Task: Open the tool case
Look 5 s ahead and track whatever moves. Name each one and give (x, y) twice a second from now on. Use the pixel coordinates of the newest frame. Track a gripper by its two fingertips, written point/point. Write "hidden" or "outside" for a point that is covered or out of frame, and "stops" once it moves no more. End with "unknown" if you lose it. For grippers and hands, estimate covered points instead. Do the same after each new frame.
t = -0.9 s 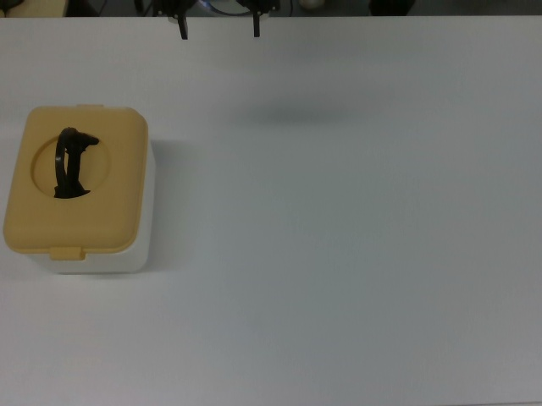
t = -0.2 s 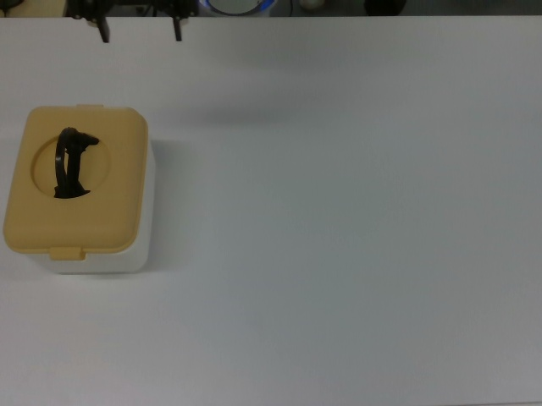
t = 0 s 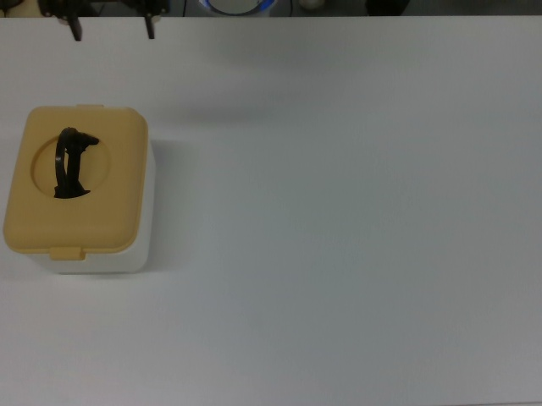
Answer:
yellow lid with black handle: (77, 179) (77, 179) (77, 179) (77, 179) (77, 179) (74, 173) (87, 157) (168, 144) (291, 136) (315, 161) (294, 194)
gripper: (82, 36)/(149, 36) (34, 85)/(101, 85) (23, 117)/(88, 119) (38, 158)/(89, 158) (56, 157)/(79, 157) (64, 157)/(71, 157) (58, 127)/(66, 127) (156, 120)/(164, 119) (283, 108)/(290, 106) (315, 141)/(322, 140) (293, 175)/(299, 176)

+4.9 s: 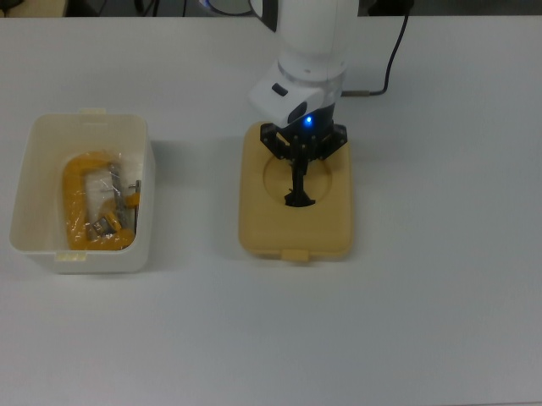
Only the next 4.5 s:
yellow lid with black handle: (296, 191) (288, 208) (285, 216) stops
gripper: (297, 172)/(303, 172) (287, 194)/(292, 195) (281, 200)/(295, 201) (242, 183)/(287, 190) (194, 100)/(256, 104) (138, 39)/(204, 41) (130, 33)/(195, 37) (127, 27)/(194, 31) (123, 22)/(190, 27) (126, 23)/(192, 28)

